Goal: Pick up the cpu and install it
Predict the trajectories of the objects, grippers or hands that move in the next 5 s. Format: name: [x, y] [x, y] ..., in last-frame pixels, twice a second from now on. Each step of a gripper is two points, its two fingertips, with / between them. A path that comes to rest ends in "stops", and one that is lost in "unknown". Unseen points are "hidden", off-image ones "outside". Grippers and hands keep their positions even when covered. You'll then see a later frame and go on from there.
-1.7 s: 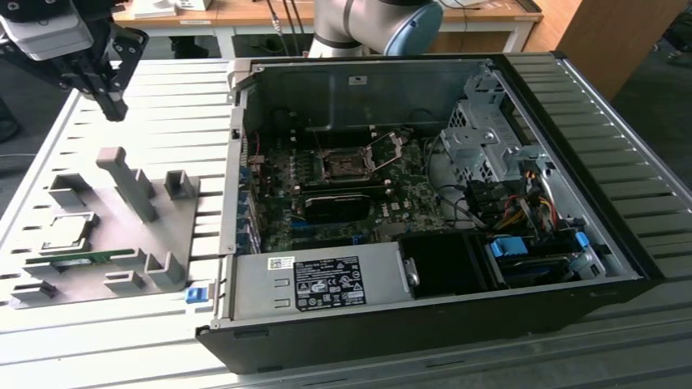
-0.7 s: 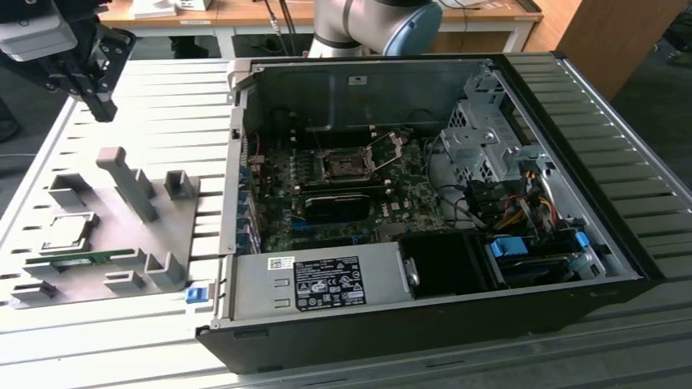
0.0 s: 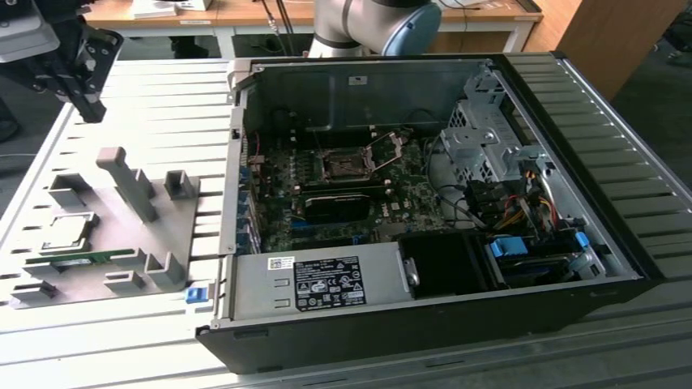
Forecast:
gripper: [103, 135]/[103, 135] [98, 136]/[98, 136] [93, 137]/[92, 137] [88, 137]/[88, 137] [84, 138]/[83, 138] [79, 138]/[79, 138] [75, 139]/[75, 139] [72, 140]/[71, 140] [69, 140]/[68, 140] [63, 141]/[63, 141] [59, 142]/[58, 142]

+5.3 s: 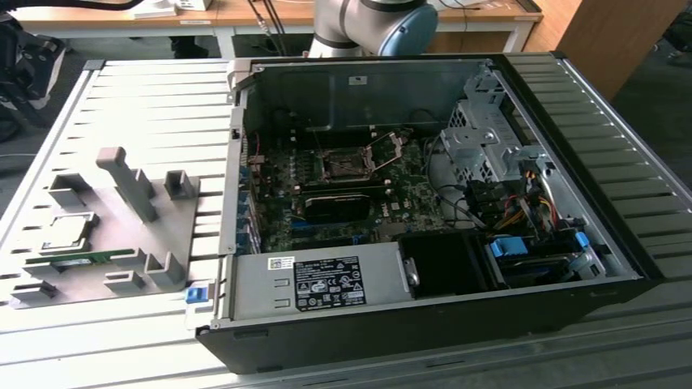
gripper: [56, 143]/[55, 143] [51, 143]/[50, 143] [44, 144]/[43, 144] [34, 145]/[34, 145] [20, 147]/[20, 147] [8, 148]/[7, 148] [3, 151]/[2, 151] outside stops

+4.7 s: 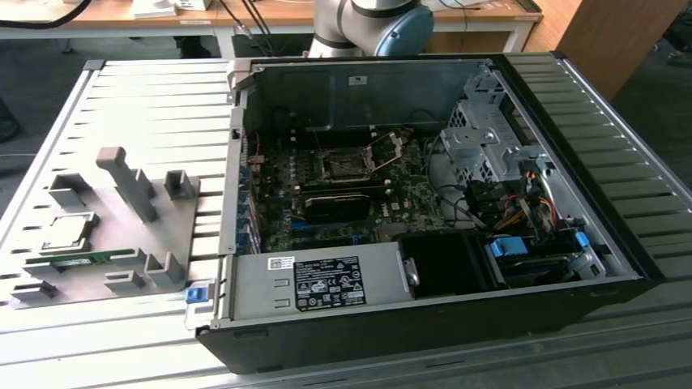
gripper: outside outside [0, 160]/outside [2, 162]/[1, 162] [4, 163]/[3, 163] [5, 165]/[5, 165] [7, 169]/[7, 169] [10, 173]/[9, 173] [12, 176]/[12, 176] [20, 178]/[10, 179] [30, 180]/[4, 181]

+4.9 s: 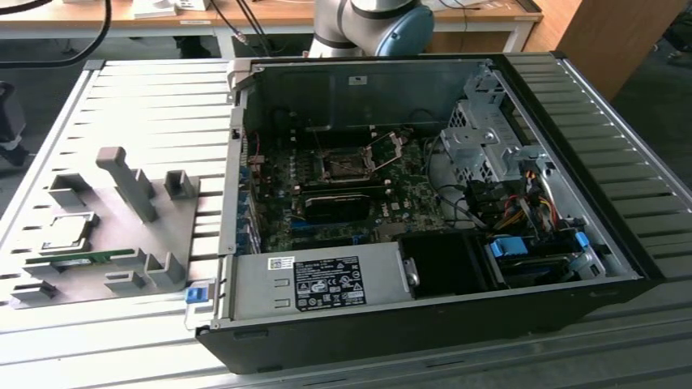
gripper: [28, 179]/[5, 181] [38, 182]/[1, 184] [45, 186]/[2, 189] [47, 190]/[6, 193] [51, 194]/[10, 197] [53, 199]/[12, 201] [56, 203]/[16, 206] [62, 209]/[22, 212] [64, 211]/[25, 215] stops

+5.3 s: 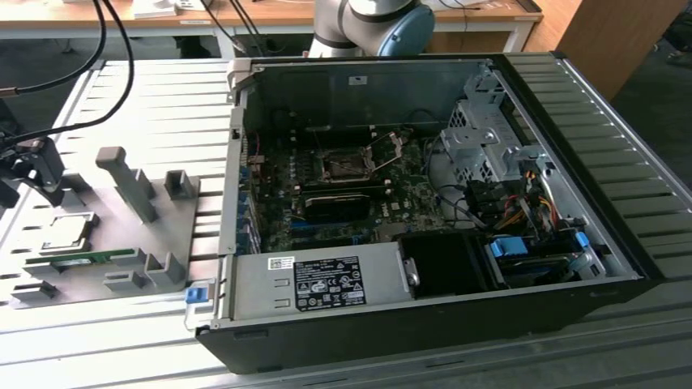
gripper: [68, 215]/[29, 218] [69, 216]/[30, 219] [70, 217]/[31, 220] [71, 218]/[32, 221] [72, 218]/[33, 222] [73, 219]/[35, 223] [74, 220]/[36, 224] [75, 221]/[37, 225] [76, 222]/[38, 226] [77, 224]/[40, 228] [79, 227]/[41, 231]

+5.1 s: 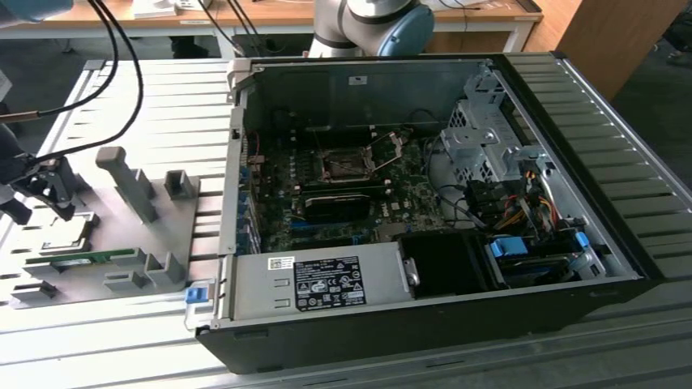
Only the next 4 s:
gripper: [79, 228]/[41, 232] [81, 231]/[43, 235] [84, 230]/[42, 235] [85, 233]/[44, 237] [87, 235]/[47, 238] [90, 237]/[51, 241] [93, 239]/[54, 242] stops

